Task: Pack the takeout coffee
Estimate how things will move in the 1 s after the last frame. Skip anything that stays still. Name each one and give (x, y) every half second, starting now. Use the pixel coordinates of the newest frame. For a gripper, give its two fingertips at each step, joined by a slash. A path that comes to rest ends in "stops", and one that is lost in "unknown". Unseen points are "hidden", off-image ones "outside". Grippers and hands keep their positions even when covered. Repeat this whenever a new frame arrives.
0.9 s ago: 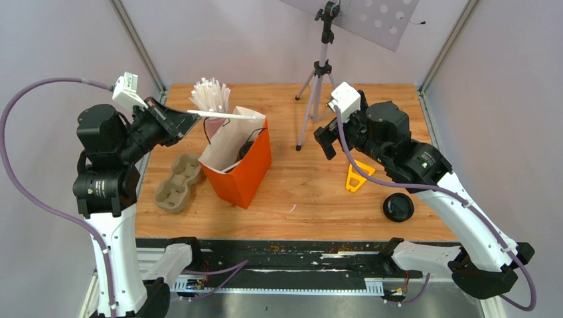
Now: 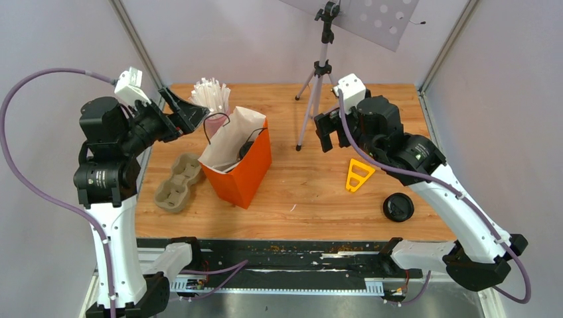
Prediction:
robot's left gripper: (185, 117)/(207, 109) (173, 122)/(200, 121) (174, 141)/(202, 143)
robot's right gripper: (318, 131)/(348, 115) (327, 117)/(361, 110) (344, 120)/(376, 121)

